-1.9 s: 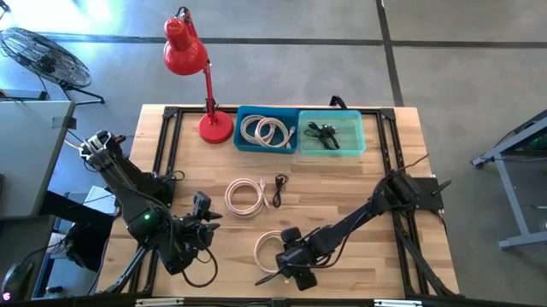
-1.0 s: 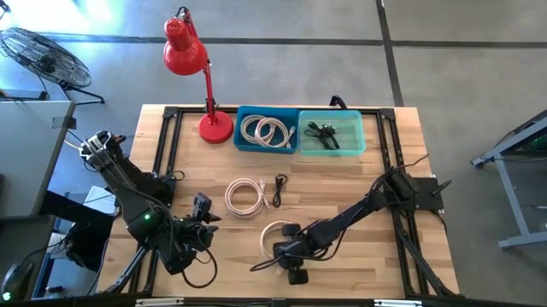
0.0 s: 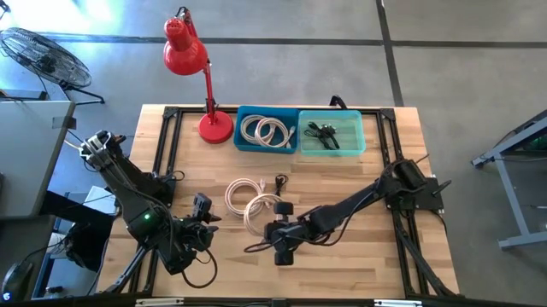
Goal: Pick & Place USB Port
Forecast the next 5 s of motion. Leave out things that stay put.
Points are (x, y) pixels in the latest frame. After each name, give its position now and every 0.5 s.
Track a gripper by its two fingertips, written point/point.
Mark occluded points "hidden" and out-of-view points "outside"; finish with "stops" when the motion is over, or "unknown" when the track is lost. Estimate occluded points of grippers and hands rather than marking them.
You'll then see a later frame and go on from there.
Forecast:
white coiled cable: (265, 217) (278, 217) (291, 217) (294, 220) (292, 224) (293, 229) (290, 232) (288, 233) (286, 231) (285, 222) (281, 187)
robot's left gripper: (222, 219)/(219, 227) (222, 219)/(219, 227) (222, 219)/(219, 227) (233, 201)/(234, 209) (259, 207)/(256, 215) (262, 193)/(260, 205) (270, 216)/(264, 221) (276, 231)/(271, 232) (278, 237)/(273, 238) (283, 219)/(282, 221) (278, 187)/(278, 188)
robot's right gripper: (268, 235)/(268, 233) (277, 235)/(277, 233) (298, 239)/(298, 237) (300, 238)/(299, 236) (302, 245)/(301, 243) (304, 248)/(303, 246) (300, 251)/(300, 249) (300, 253)/(299, 251) (297, 251)/(296, 249) (294, 247)/(293, 243) (308, 227)/(307, 221)

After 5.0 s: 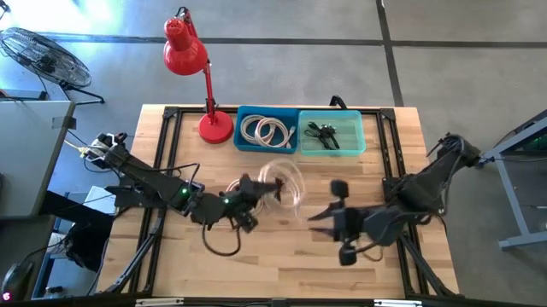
white coiled cable: (281, 187) (278, 162) (274, 137) (272, 127) stops
robot's left gripper: (278, 187)/(278, 188) (266, 117)/(265, 119) (261, 100)/(261, 102) (265, 108)/(264, 111) (264, 111)/(262, 124) (255, 130)/(252, 143) (263, 166)/(263, 182) (272, 178)/(277, 189) (279, 178)/(286, 187) (278, 181)/(284, 189) (289, 185)/(289, 187)
robot's right gripper: (308, 227)/(307, 221) (333, 186)/(333, 183) (332, 173)/(333, 171) (328, 181)/(328, 180) (331, 185)/(331, 184) (335, 187)/(335, 186) (327, 203)/(327, 202) (328, 210)/(328, 209) (333, 219)/(333, 219) (339, 228)/(339, 227) (341, 232)/(341, 231)

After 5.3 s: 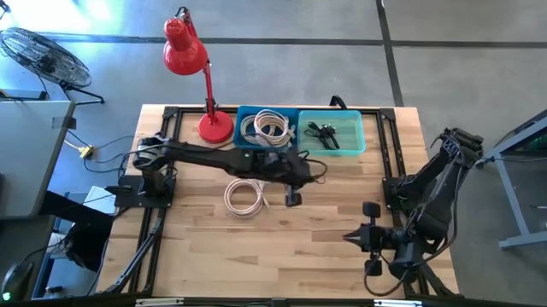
black USB cable: hidden (291, 187) (292, 192) (295, 200) (298, 207) (298, 210) (299, 208) (303, 198) (327, 167) (343, 137) (337, 131)
robot's left gripper: (310, 180)/(310, 181) (297, 182)/(296, 184) (292, 186)/(292, 188) (297, 197)/(297, 200) (301, 203)/(301, 205) (301, 206)/(300, 209) (302, 207)/(301, 209) (303, 199)/(297, 215) (283, 177)/(278, 194) (267, 176)/(264, 191) (271, 185)/(266, 198)
robot's right gripper: (343, 237)/(343, 236) (339, 232)/(339, 231) (325, 240)/(325, 238) (313, 232)/(313, 219) (304, 224)/(305, 210) (291, 212)/(291, 197) (287, 206)/(287, 204) (290, 199)/(290, 197) (330, 162)/(331, 161) (345, 134)/(346, 132) (341, 135)/(342, 134)

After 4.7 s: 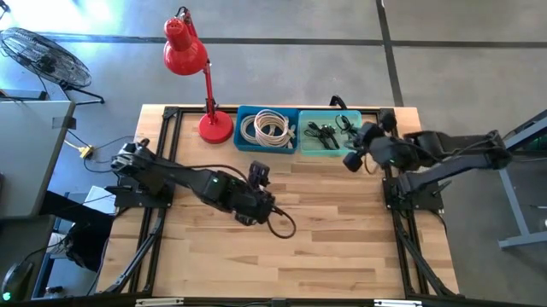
black USB cable: (345, 127) (335, 132) (331, 135) stops
robot's left gripper: (269, 181)/(265, 194) (272, 186)/(267, 199) (273, 186)/(268, 199) (273, 186)/(269, 199) (273, 186)/(268, 199) (253, 191)/(248, 204) (242, 201)/(234, 213) (241, 211)/(233, 223) (244, 214)/(236, 225) (242, 202)/(235, 213) (242, 208)/(240, 211)
robot's right gripper: (346, 131)/(346, 130) (336, 137)/(337, 136) (336, 130)/(337, 129) (337, 137)/(338, 137) (332, 138)/(338, 133) (320, 138)/(326, 131) (314, 173)/(314, 163) (317, 203)/(315, 191) (320, 215)/(318, 202) (321, 223)/(319, 211) (322, 223)/(320, 211)

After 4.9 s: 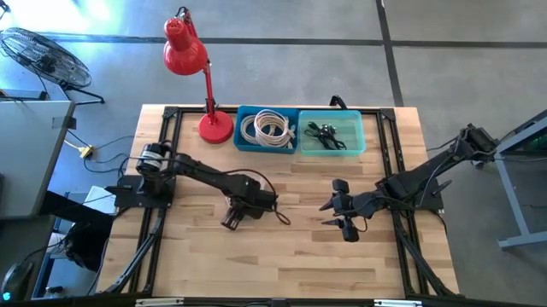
white coiled cable: (246, 196) (258, 187) (266, 177) (273, 161) (279, 144) (277, 115) (271, 93) (271, 101) (272, 122) (272, 129) (273, 130)
robot's left gripper: (242, 206)/(238, 213) (249, 202)/(249, 202) (257, 192)/(257, 193) (263, 179)/(263, 180) (274, 163)/(274, 163) (272, 130)/(272, 131) (266, 110)/(266, 111) (267, 116)/(267, 117) (270, 132)/(270, 133) (270, 145)/(270, 146) (268, 138)/(267, 144)
robot's right gripper: (322, 223)/(320, 211) (322, 224)/(320, 212) (326, 231)/(323, 219) (331, 239)/(328, 226) stops

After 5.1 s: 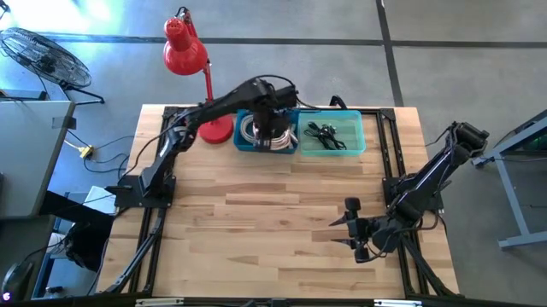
robot's left gripper: (268, 134)/(267, 140) (256, 125)/(255, 128) (223, 133)/(223, 133) (183, 138)/(183, 138) (180, 146)/(180, 146) (190, 157)/(190, 157) (204, 173)/(204, 173) (215, 183)/(215, 183) (217, 186)/(217, 186) stops
robot's right gripper: (332, 240)/(330, 227) (324, 222)/(323, 208) (338, 188)/(338, 187) (370, 150)/(370, 150) (374, 154)/(374, 154) (360, 178)/(360, 178) (352, 189)/(352, 189) (349, 189)/(349, 189) (345, 183)/(345, 183) (343, 178)/(343, 178) (343, 172)/(343, 172)

